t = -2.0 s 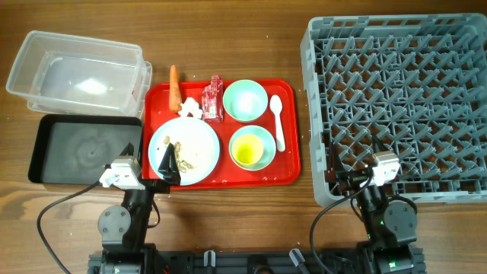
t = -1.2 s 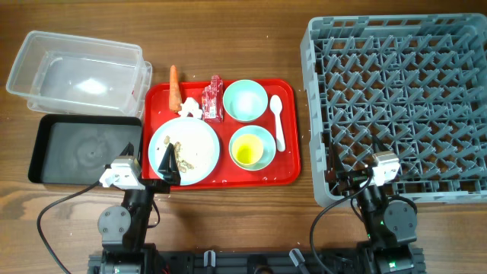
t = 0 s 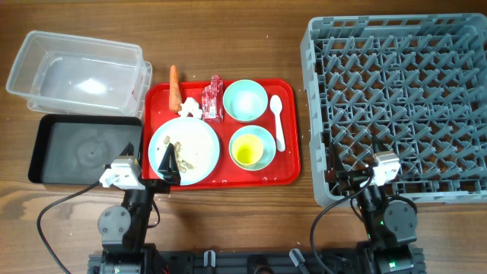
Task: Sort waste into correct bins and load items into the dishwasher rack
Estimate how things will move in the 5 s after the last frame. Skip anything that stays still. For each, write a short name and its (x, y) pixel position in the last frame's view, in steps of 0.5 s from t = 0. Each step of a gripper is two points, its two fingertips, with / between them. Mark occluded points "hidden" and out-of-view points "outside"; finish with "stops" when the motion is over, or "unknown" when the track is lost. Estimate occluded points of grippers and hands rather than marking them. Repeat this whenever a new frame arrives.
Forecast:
yellow cup: (247, 149) (247, 149) (247, 149) (247, 149) (247, 148) (243, 131) (236, 76) (240, 65) (253, 72) (268, 80) (285, 88)
robot's left gripper: (129, 145)/(168, 145) (127, 139)/(165, 140) (112, 99)/(154, 89) (186, 111)/(221, 105) (223, 137)/(240, 139) (228, 130)/(228, 130) (215, 73)/(215, 73) (226, 74)/(226, 74) (236, 79)/(236, 79) (251, 90)/(251, 90) (213, 70)/(223, 53)
robot's right gripper: (332, 145)/(372, 138) (325, 147)/(363, 134) (319, 96)/(360, 83) (317, 90)/(356, 93) (326, 89)/(366, 97) (325, 93)/(364, 101) (278, 81)/(295, 62) (253, 90)/(262, 64) (273, 88)/(283, 63) (274, 95)/(276, 76) (323, 104)/(343, 99)

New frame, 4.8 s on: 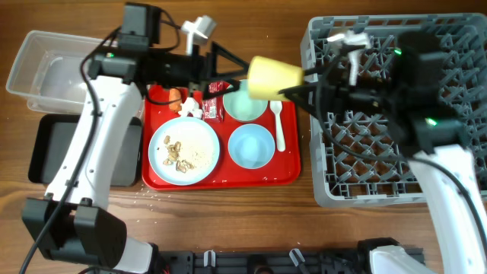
yellow cup: (275, 78) (299, 102) (324, 125) (343, 144) stops
light blue bowl: (252, 147) (252, 147) (252, 147) (252, 147) (256, 141) hidden hidden hidden (371, 79) stops
mint green bowl: (245, 100) (245, 100) (245, 100) (245, 100) (245, 97) (245, 96) (245, 96) (246, 97) (251, 98) hidden (446, 67)
robot's left gripper: (246, 85)/(257, 72) (206, 68)/(216, 50) (195, 79)/(213, 59) (159, 84)/(195, 75) (37, 91)/(88, 62) stops
robot's right gripper: (280, 93)/(286, 78) (351, 137)/(376, 145) (350, 119)/(380, 131) (267, 126)/(287, 123) (275, 142)/(275, 142) (427, 93)/(428, 93) (424, 67)/(425, 67) (273, 71)/(297, 67) (266, 106)/(266, 106) (480, 64)/(480, 64) (462, 70)/(463, 70)

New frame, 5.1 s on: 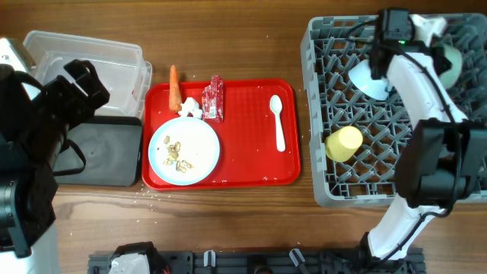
mint green bowl: (446, 67) (420, 78) (410, 83) (410, 83) hidden hidden hidden (410, 83) stops
white plastic spoon: (278, 122) (278, 122) (279, 125) (317, 87) (323, 99) stops
robot's left gripper: (38, 91)/(88, 63) (38, 91)/(88, 63) (38, 91)/(88, 63) (38, 91)/(88, 63) (38, 91)/(88, 63) (38, 91)/(88, 63) (38, 91)/(88, 63) (39, 91)/(89, 63) (209, 82)/(237, 77) (221, 87)/(221, 87) (99, 68)/(130, 50)
robot's right gripper: (457, 68)/(457, 68) (311, 50)/(328, 47) (272, 120)/(283, 119) (336, 66)/(338, 66) (313, 49)/(358, 47) (387, 114)/(437, 123) (336, 141)/(370, 139) stops

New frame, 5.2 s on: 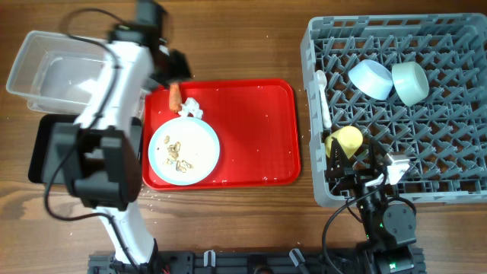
crumpled white tissue: (190, 108) hidden hidden (93, 80) stops
carrot: (175, 90) hidden (175, 90) (175, 90) hidden (82, 174) hidden hidden (79, 180) stops
light blue plate: (184, 151) (184, 151) (184, 151) (184, 151) (184, 151) (184, 151) (184, 148) (185, 142) (176, 140) (141, 139) (105, 138)
black tray bin: (86, 150) (86, 150) (86, 150) (86, 150) (86, 150) (84, 153) (81, 161) stops
rice and peanut scraps: (183, 154) (183, 154) (183, 154) (183, 154) (183, 154) (183, 154) (184, 152) (184, 145) (176, 144) (146, 151) (115, 158)
robot's left gripper: (148, 80)/(176, 70) (198, 110)/(198, 110) (100, 77)/(126, 59) (168, 107)/(188, 105) (126, 97)/(135, 92) (104, 176)/(111, 150) (211, 142)/(221, 142) (220, 144)/(220, 144) (213, 136)/(213, 136) (172, 119)/(172, 119) (95, 113)/(95, 113)

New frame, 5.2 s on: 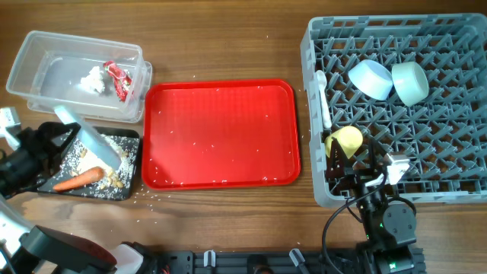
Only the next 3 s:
light blue plate: (88, 137) (229, 63) (306, 64) (328, 90) (332, 98) stops
robot's left gripper: (78, 126)/(78, 126) (205, 66)/(205, 66) (349, 58)/(349, 58) (303, 67)/(323, 55) (131, 90)/(179, 95) (123, 130)/(170, 139) (135, 141)/(178, 150)

